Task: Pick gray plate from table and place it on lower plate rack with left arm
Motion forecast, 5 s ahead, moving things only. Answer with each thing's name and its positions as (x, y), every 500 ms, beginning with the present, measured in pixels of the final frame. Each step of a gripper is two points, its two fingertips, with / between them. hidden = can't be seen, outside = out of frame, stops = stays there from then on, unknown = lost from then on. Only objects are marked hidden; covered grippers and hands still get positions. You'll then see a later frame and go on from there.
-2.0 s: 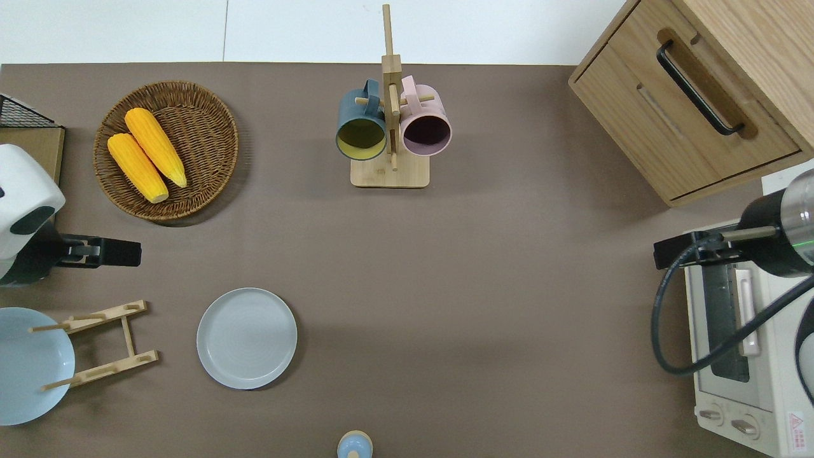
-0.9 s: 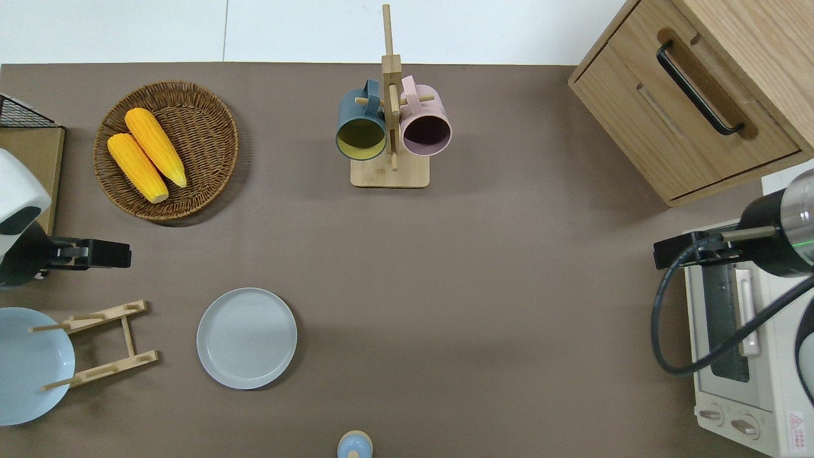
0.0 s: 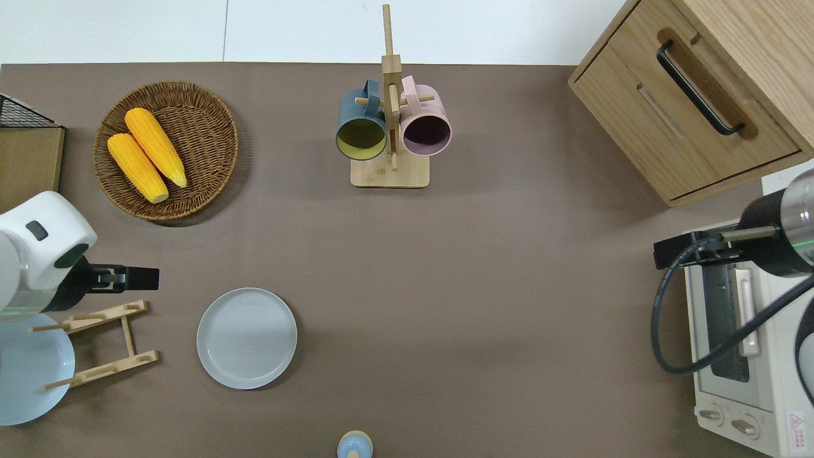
left gripper: (158, 279)/(159, 279) (176, 298)/(177, 298) (202, 320)/(202, 320) (217, 331)/(216, 331) (226, 334)/(223, 334) (235, 334)/(229, 335) (240, 333)/(232, 335) (238, 334)/(233, 335) (230, 338)/(230, 338) (220, 342)/(220, 342) (197, 348)/(197, 348)

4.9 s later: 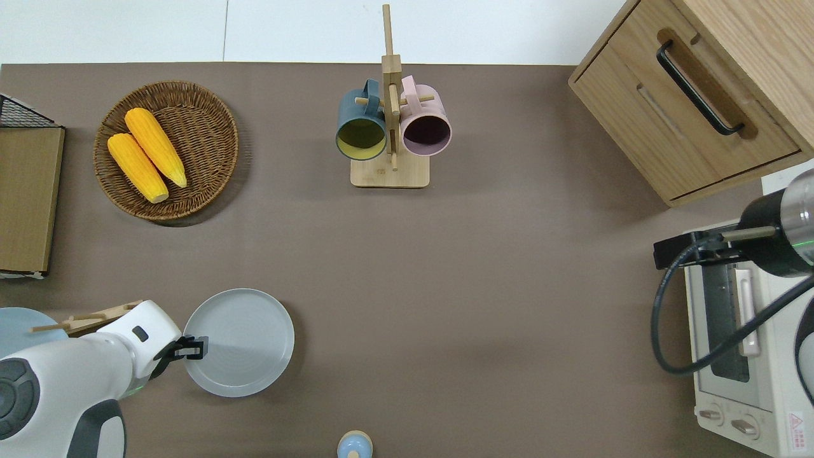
gray plate: (238, 342) (218, 345) (168, 345) (143, 351) (73, 360) (60, 361) (47, 363) hidden (66, 346) stops
left gripper: (205, 347)/(205, 347) (177, 350)/(177, 350) (122, 350)/(122, 350) (98, 356)/(98, 356) (43, 364)/(45, 364) (36, 365)/(36, 365) (28, 366)/(28, 366) (42, 361)/(42, 361) (59, 352)/(59, 352) (59, 349)/(59, 349) (59, 345)/(59, 345)

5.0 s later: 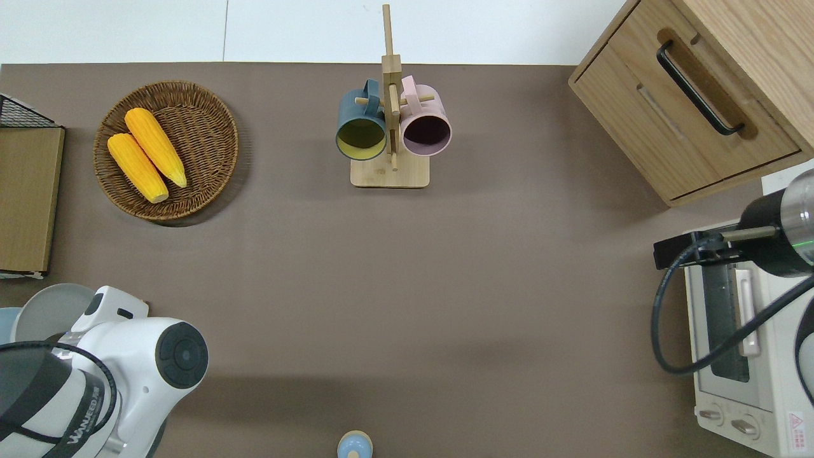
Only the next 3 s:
gray plate: (65, 340) (77, 340) (88, 340) stops
left gripper: (59, 345)/(59, 345) (68, 344)/(68, 344) (78, 342)/(77, 342) (90, 333)/(86, 333) (102, 323)/(94, 324) (114, 315)/(108, 317) (125, 308)/(125, 309)

